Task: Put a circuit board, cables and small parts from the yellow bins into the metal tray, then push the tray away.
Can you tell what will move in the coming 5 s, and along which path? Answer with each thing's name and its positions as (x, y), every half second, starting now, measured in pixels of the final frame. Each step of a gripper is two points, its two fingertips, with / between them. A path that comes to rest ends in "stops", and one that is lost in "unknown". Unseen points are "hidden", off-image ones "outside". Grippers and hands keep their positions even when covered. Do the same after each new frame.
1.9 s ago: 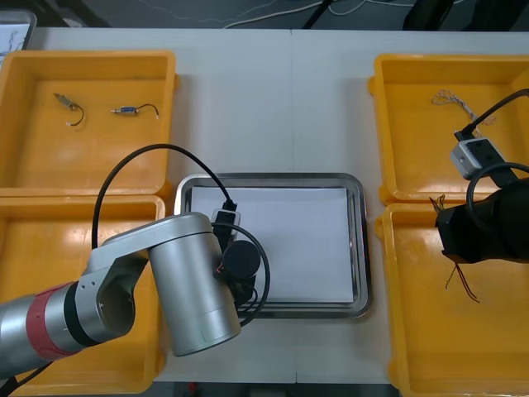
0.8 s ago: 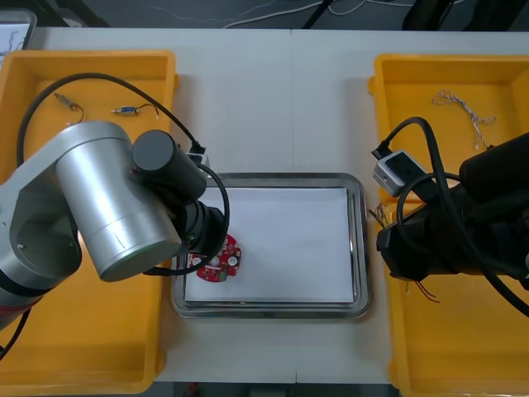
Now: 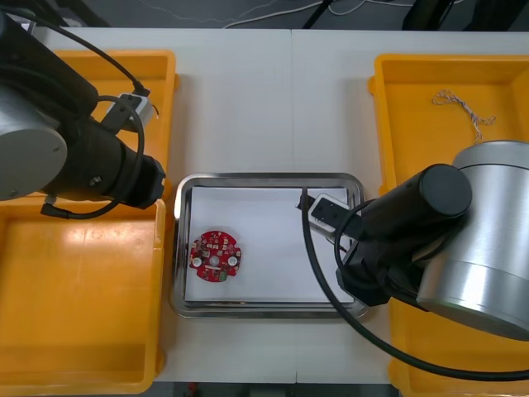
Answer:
multicoloured wire harness: (355, 268) hidden hidden hidden (309, 277) stops
robot's left gripper: (162, 194)/(133, 187) (122, 182)/(93, 175) (92, 174)/(64, 165) (73, 183)/(48, 171) (71, 171)/(45, 163) (69, 151)/(42, 147) (67, 133)/(38, 139) (57, 110)/(27, 116) (58, 97)/(32, 109) (63, 92)/(40, 108) (70, 102)/(49, 117)
robot's right gripper: (355, 262)/(356, 261) (334, 272)/(334, 271) (302, 285)/(302, 284) (304, 280)/(304, 279) (300, 286)/(300, 273) (306, 296)/(305, 266) (306, 275)/(314, 246) (327, 252)/(347, 229) (349, 211)/(377, 201) (413, 196)/(446, 198) (451, 164)/(485, 172)

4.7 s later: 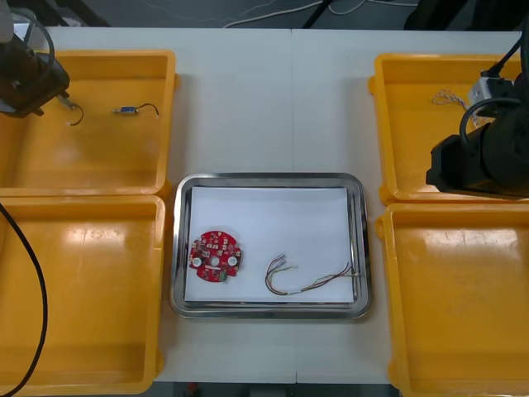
white twisted cable: (466, 117) (466, 117) (466, 117) (466, 117) (466, 117) (466, 117) (466, 117) (466, 117) (466, 117) (468, 121) (470, 127)
robot's left gripper: (64, 95)/(42, 110) (79, 104)/(59, 120) (92, 106)/(72, 121) (92, 107)/(71, 121) (81, 105)/(60, 119) (79, 112)/(59, 125) (79, 113)/(62, 125) (89, 119)/(77, 127) (87, 125)/(86, 126) (86, 137)/(86, 138) (85, 149)/(84, 149)
robot's right gripper: (428, 182)/(462, 186) (467, 153)/(501, 163) (484, 134)/(518, 137) (484, 121)/(515, 122) (478, 110)/(506, 111) (482, 112)/(509, 114) (471, 128)/(496, 132) (467, 131)/(492, 135) (467, 133)/(492, 138) (478, 135)/(478, 136) (479, 130)/(479, 130)

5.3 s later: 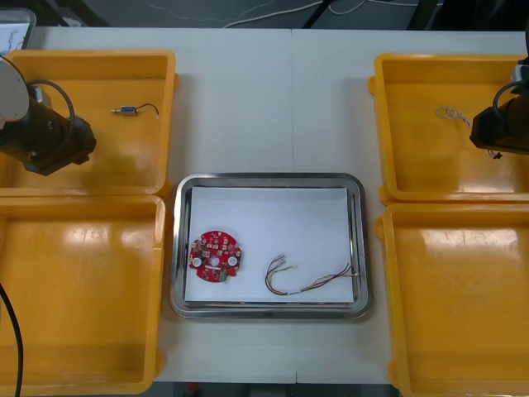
white twisted cable: (471, 130) (469, 147) (463, 156) (463, 156) (463, 156) (463, 156) (463, 156) (463, 156) (462, 155) (468, 150) (483, 139)
robot's left gripper: (85, 158)/(84, 159) (87, 164)/(84, 166) (96, 160)/(76, 170) (95, 152)/(72, 164) (88, 136)/(65, 149) (85, 126)/(65, 140) (92, 129)/(72, 142) (90, 136)/(85, 139) (91, 138)/(86, 142) (88, 136)/(82, 139) (84, 134)/(77, 138)
robot's right gripper: (486, 143)/(487, 143) (483, 162)/(484, 162) (470, 160)/(496, 164) (470, 153)/(495, 154) (469, 151)/(493, 150) (464, 157)/(487, 157) (455, 158)/(478, 158) (453, 160)/(472, 160) (462, 159)/(463, 159) (465, 151)/(465, 151) (485, 143)/(485, 143)

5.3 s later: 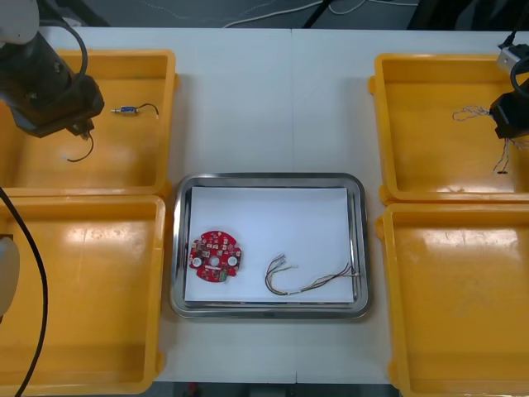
white twisted cable: (493, 133) (472, 121) (452, 109) (449, 107) stops
small brass solenoid with wire: (82, 133) (106, 141) (130, 150) (150, 163) (168, 178) (182, 197) (195, 210) (202, 215) (206, 214) stops
robot's left gripper: (88, 129)/(80, 132) (113, 132)/(106, 135) (138, 143)/(131, 145) (161, 154)/(153, 156) (176, 173)/(169, 173) (190, 190)/(183, 190) (205, 201)/(198, 202) (212, 207)/(205, 207) (213, 205)/(206, 206) (216, 208)/(209, 208) (221, 207)/(204, 209)
robot's right gripper: (499, 136)/(500, 136) (500, 116)/(500, 116) (464, 111)/(464, 111) (458, 103)/(459, 102) (456, 110)/(456, 109) stops

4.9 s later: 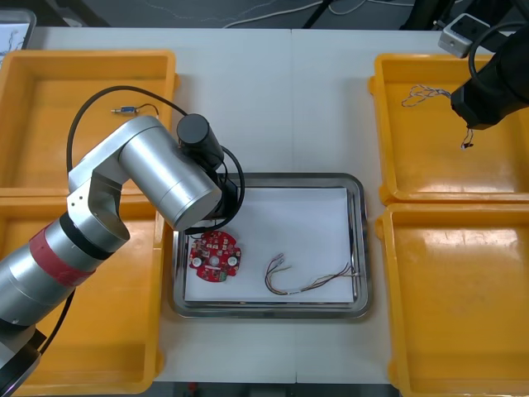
white twisted cable: (447, 110) (447, 110) (422, 121) (398, 132) (371, 152) (343, 184) (321, 213) (309, 219) (304, 224) (307, 220) (308, 218)
robot's left gripper: (219, 208)/(207, 208) (221, 209)/(198, 210) (212, 194)/(187, 198) (186, 159)/(161, 168) (131, 135)/(108, 147) (111, 122)/(91, 136) (112, 111)/(94, 126) (113, 101)/(97, 116) (123, 97)/(108, 112) (137, 98)/(123, 114) (135, 98)/(121, 114)
robot's right gripper: (458, 111)/(458, 110) (458, 111)/(458, 110) (458, 113)/(459, 112) (427, 126)/(427, 125) (380, 144)/(380, 143) (352, 182)/(352, 181) (321, 207)/(321, 207) (305, 214)/(305, 214) (300, 225)/(300, 223) (303, 239)/(302, 213) (308, 228)/(308, 202)

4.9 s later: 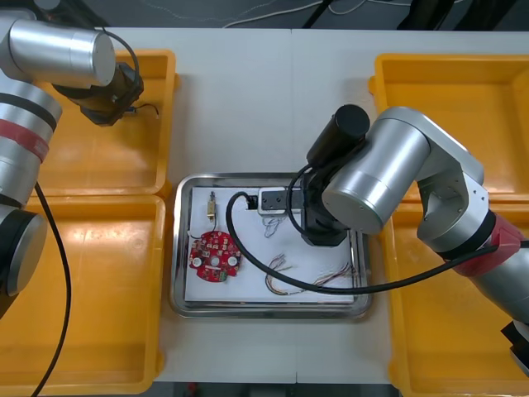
small blue solenoid with wire: (133, 110) (133, 113) (132, 116) (131, 118) (130, 119) (128, 121) (132, 128) (147, 145) (164, 162) (184, 178) (203, 194)
robot's left gripper: (135, 98)/(121, 114) (132, 102)/(122, 113) (131, 111)/(126, 116) (130, 118)/(126, 122) (132, 120)/(126, 124) (132, 112)/(125, 116) (133, 114)/(126, 118) (151, 129)/(143, 132) (170, 155)/(162, 156) (185, 173)/(177, 174) (211, 187)/(203, 188)
robot's right gripper: (307, 232)/(307, 205) (323, 223)/(325, 196) (339, 194)/(357, 172) (359, 155)/(386, 143) (408, 168)/(437, 165) (464, 202)/(495, 202) (481, 218)/(513, 219) (480, 225)/(512, 227) stops

